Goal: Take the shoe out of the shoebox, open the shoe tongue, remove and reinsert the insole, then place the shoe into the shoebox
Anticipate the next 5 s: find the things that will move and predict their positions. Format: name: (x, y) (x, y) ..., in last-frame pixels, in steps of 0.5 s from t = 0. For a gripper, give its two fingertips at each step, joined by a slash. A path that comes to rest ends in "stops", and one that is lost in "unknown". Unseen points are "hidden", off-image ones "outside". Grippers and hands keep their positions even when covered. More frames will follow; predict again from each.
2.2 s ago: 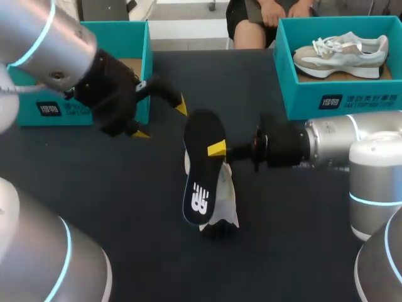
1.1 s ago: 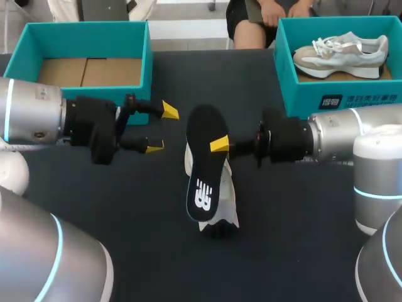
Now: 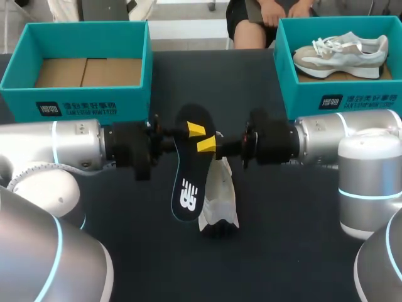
black insole with white logo: (193, 161) (193, 162) (188, 160) (179, 168) (177, 169) (177, 169) (173, 174) (168, 179) (164, 187) (160, 196) (158, 205)
robot's left gripper: (204, 134)/(203, 143) (203, 142)/(203, 144) (199, 140)/(199, 142) (194, 150)/(194, 152) (192, 153)/(192, 156) (192, 153)/(192, 156) (192, 153)/(192, 156) (192, 157)/(192, 160) (179, 177)/(178, 180) (181, 190)/(181, 193) (183, 192)/(183, 195)
robot's right gripper: (197, 152)/(197, 153) (197, 152)/(197, 153) (198, 150)/(200, 162) (212, 139)/(220, 147) (214, 146)/(221, 133) (222, 153)/(228, 130) (236, 178)/(233, 143) (241, 177)/(236, 140) (239, 183)/(231, 147) (234, 187)/(227, 151) (238, 184)/(232, 148)

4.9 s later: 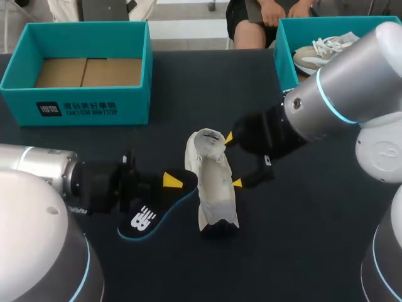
black insole with white logo: (157, 203) (162, 213) (165, 210) (184, 209) (199, 206) (206, 201) (210, 195) (213, 192) (213, 191) (214, 190) (215, 187)
robot's left gripper: (182, 189)/(182, 192) (188, 201)/(187, 204) (190, 197)/(190, 200) (210, 198)/(210, 200) (222, 199)/(222, 202) (225, 198)/(225, 200) (222, 191)/(222, 193) (224, 186)/(224, 191) (223, 179)/(223, 196) (217, 187)/(216, 200) (214, 193)/(214, 196)
robot's right gripper: (234, 186)/(228, 150) (241, 188)/(236, 153) (239, 193)/(234, 160) (240, 197)/(236, 164) stops

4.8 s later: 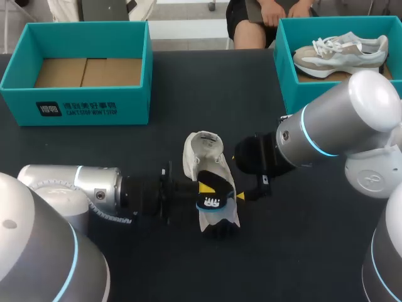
black insole with white logo: (214, 189) (214, 184) (214, 180) stops
robot's left gripper: (214, 195)/(214, 197) (214, 188)/(214, 190) (215, 180)/(215, 192) (214, 187)/(214, 195) (216, 196)/(216, 198) (214, 184)/(214, 191) (213, 184)/(213, 198) (214, 194)/(213, 196) (214, 188)/(214, 197) (213, 181)/(212, 200) (206, 178)/(205, 198)

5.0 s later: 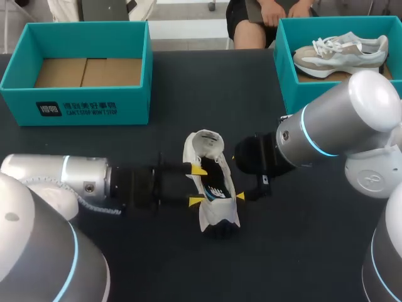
robot's left gripper: (206, 178)/(205, 198) (204, 166)/(190, 200) (209, 167)/(184, 195) (211, 167)/(183, 192) (210, 169)/(181, 193) (212, 167)/(179, 185) (216, 173)/(203, 177) (208, 179)/(207, 179) (207, 181)/(206, 181) (206, 192)/(205, 192) (217, 202)/(216, 202)
robot's right gripper: (240, 197)/(236, 164) (240, 197)/(236, 164) (242, 197)/(237, 164) (266, 187)/(257, 155) (291, 172)/(280, 140) (305, 161)/(294, 128) stops

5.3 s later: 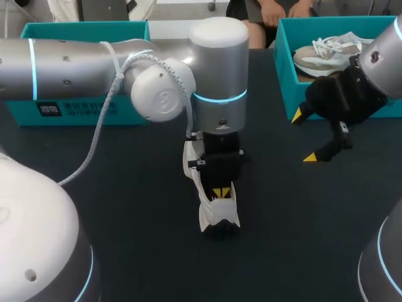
robot's left gripper: (221, 197)/(220, 197) (218, 212)/(218, 212) (219, 207)/(219, 207) (224, 211)/(223, 211) (221, 215)/(221, 215) (217, 201)/(217, 201) (217, 198)/(217, 198) (216, 181)/(207, 184) (225, 174)/(193, 182) (226, 172)/(193, 180) (226, 171)/(192, 176)

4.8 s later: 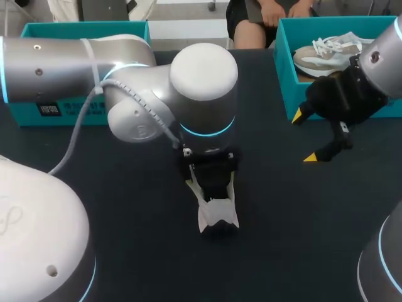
robot's left gripper: (225, 175)/(192, 182) (227, 163)/(192, 167) (222, 134)/(187, 142) (215, 138)/(196, 142) (214, 148)/(198, 151) (216, 160)/(204, 163) (215, 163)/(202, 166) (215, 175)/(205, 177) (212, 181)/(201, 185) (216, 164)/(198, 176) (217, 162)/(187, 182)

